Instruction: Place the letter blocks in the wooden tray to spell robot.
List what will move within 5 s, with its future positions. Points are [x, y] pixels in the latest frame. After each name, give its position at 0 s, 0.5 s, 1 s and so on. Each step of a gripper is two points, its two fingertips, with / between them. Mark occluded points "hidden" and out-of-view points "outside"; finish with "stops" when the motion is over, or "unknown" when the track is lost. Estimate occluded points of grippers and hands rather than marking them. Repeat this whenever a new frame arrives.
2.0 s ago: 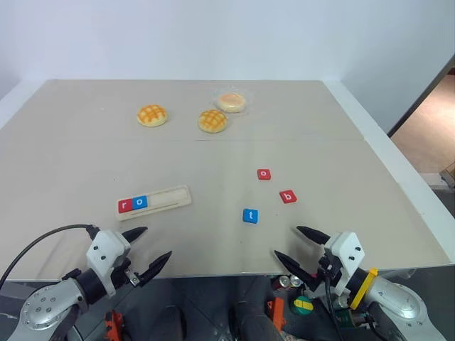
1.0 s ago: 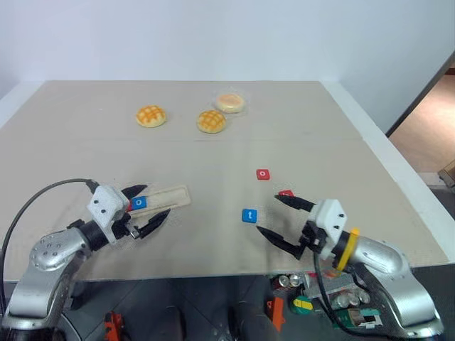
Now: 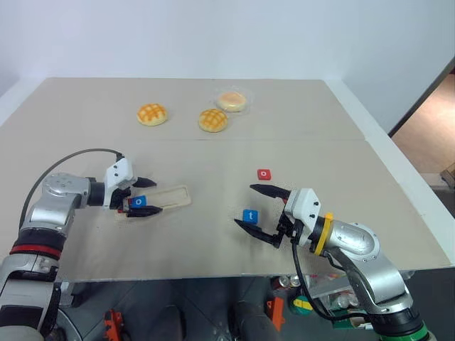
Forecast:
wooden tray: [154, 202] [155, 201] [156, 199] [180, 207] [207, 215] [213, 214] [210, 215] stops
red letter r block: [124, 205] [126, 204] [128, 201] [152, 206] [178, 210] [185, 210] [182, 210] stops
blue letter o block: [139, 202] [141, 201] [143, 199] [166, 205] [192, 211] [199, 210] [196, 211] stops
red letter b block: [288, 197] hidden hidden hidden hidden hidden [289, 198] [289, 197] [294, 205] [284, 224] [281, 227]
left gripper: [157, 185]/[163, 209] [157, 187]/[162, 210] [160, 186]/[163, 210] [184, 194]/[185, 219] [211, 202]/[210, 227] [218, 200]/[217, 227] [220, 190]/[223, 225] [213, 193]/[223, 226] [214, 196]/[225, 230] [211, 204]/[221, 238] [213, 205]/[221, 241]
right gripper: [250, 186]/[233, 219] [248, 181]/[231, 214] [247, 180]/[231, 213] [246, 179]/[230, 212] [247, 178]/[231, 212] [248, 178]/[231, 209] [306, 168]/[276, 176] [296, 192]/[271, 194] [300, 202]/[285, 203] [291, 222]/[273, 223] [286, 212]/[279, 234]

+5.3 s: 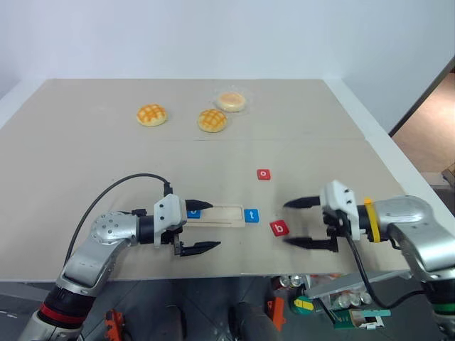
red letter b block: [279, 228] [280, 230] [281, 233] [281, 234] [281, 234] [281, 234] [280, 231] [274, 218] [236, 205] [210, 205] [208, 209]
left gripper: [213, 206]/[221, 242] [210, 208]/[219, 244] [207, 210]/[217, 245] [211, 211]/[219, 249] [215, 213]/[220, 253] [216, 214]/[220, 253] [215, 213]/[220, 252] [208, 207]/[216, 244] [185, 201]/[199, 231] [170, 200]/[188, 226] [168, 201]/[188, 227]
right gripper: [283, 206]/[282, 240] [275, 218]/[282, 254] [273, 224]/[280, 259] [273, 224]/[279, 259] [274, 222]/[275, 255] [275, 220]/[270, 251] [275, 217]/[269, 243] [270, 208]/[265, 226] [232, 197]/[228, 212] [204, 197]/[202, 212] [201, 201]/[201, 216]

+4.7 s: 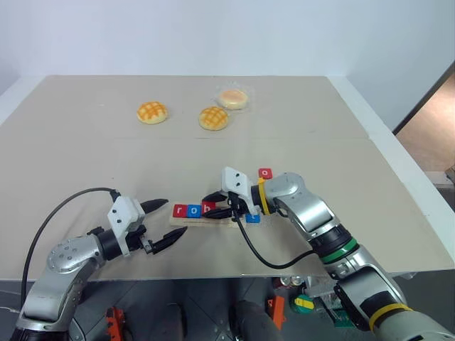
red letter o block: [265, 173] [265, 173] [264, 173] hidden [260, 173] [259, 172] [267, 185] [276, 211] [277, 219] [271, 223] [270, 224]
left gripper: [168, 200]/[188, 227] [168, 202]/[188, 228] [169, 203]/[188, 230] [177, 202]/[194, 233] [187, 202]/[202, 234] [192, 200]/[207, 232] [191, 203]/[206, 237] [191, 205]/[204, 239] [193, 207]/[205, 242] [199, 209]/[209, 245] [206, 211]/[215, 249]
right gripper: [202, 200]/[201, 215] [201, 202]/[201, 218] [201, 197]/[199, 224] [231, 150]/[217, 172] [271, 144]/[247, 153] [262, 162]/[249, 170] [272, 180]/[259, 186] [280, 203]/[264, 209] [282, 208]/[259, 213] [278, 206]/[261, 223] [272, 206]/[268, 235]

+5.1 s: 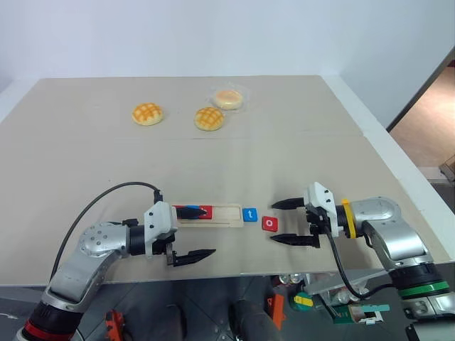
red letter o block: [269, 224] [270, 224] [273, 225] [277, 224] [257, 216] [228, 205] [225, 207] [224, 209] [224, 210] stops
left gripper: [207, 212]/[216, 249] [207, 212]/[216, 249] [205, 212]/[214, 249] [205, 211]/[215, 248] [198, 205]/[210, 239] [187, 199]/[202, 227] [187, 199]/[204, 228] [187, 199]/[204, 228] [190, 200]/[205, 231] [192, 201]/[207, 233] [194, 202]/[208, 234]
right gripper: [270, 206]/[269, 237] [265, 213]/[261, 235] [268, 216]/[261, 233] [274, 215]/[266, 226] [253, 208]/[247, 220] [222, 198]/[219, 213] [219, 196]/[215, 214] [218, 189]/[213, 213] [225, 158]/[211, 184] [223, 175]/[216, 191] [221, 192]/[220, 198]

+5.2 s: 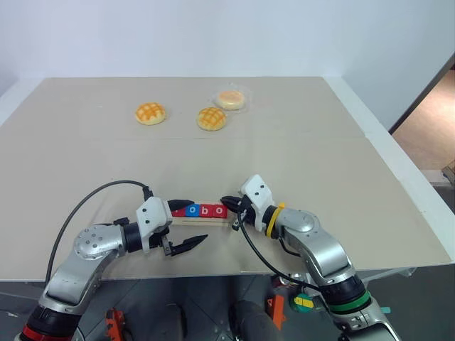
blue letter t block: hidden [252, 214] [250, 213] [251, 214] [252, 214] [253, 216] [254, 220] [254, 222] [255, 207] [246, 209] [238, 216]
left gripper: [195, 202]/[208, 235] [196, 204]/[209, 237] [205, 211]/[216, 249] [208, 210]/[219, 247] [207, 207]/[220, 242] [206, 206]/[220, 241] [206, 207]/[219, 242] [206, 207]/[218, 241] [202, 206]/[216, 238] [197, 204]/[213, 234] [196, 204]/[211, 234]
right gripper: [220, 199]/[222, 201] [233, 180]/[225, 187] [249, 190]/[243, 215] [247, 199]/[244, 229] [244, 205]/[243, 236] [248, 208]/[245, 237] [253, 212]/[246, 233] [254, 215]/[248, 229] [256, 200]/[249, 214] [246, 201]/[241, 216] [236, 208]/[233, 223]

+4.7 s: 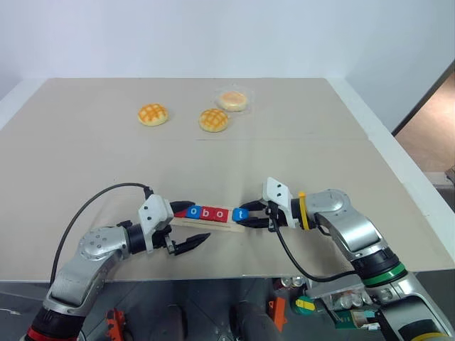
red letter r block: [180, 210] [179, 210] [181, 216] [183, 224] [185, 231] stops
blue letter o block: [193, 212] [193, 212] [194, 215] [196, 220] [198, 224] stops
right gripper: [239, 207]/[236, 222] [235, 208]/[231, 224] [239, 206]/[236, 218] [244, 204]/[242, 211] [250, 201]/[249, 204] [246, 208]/[246, 211] [243, 210]/[242, 213] [239, 209]/[238, 212] [236, 209]/[235, 212] [236, 208]/[236, 212] [237, 214]/[237, 217]

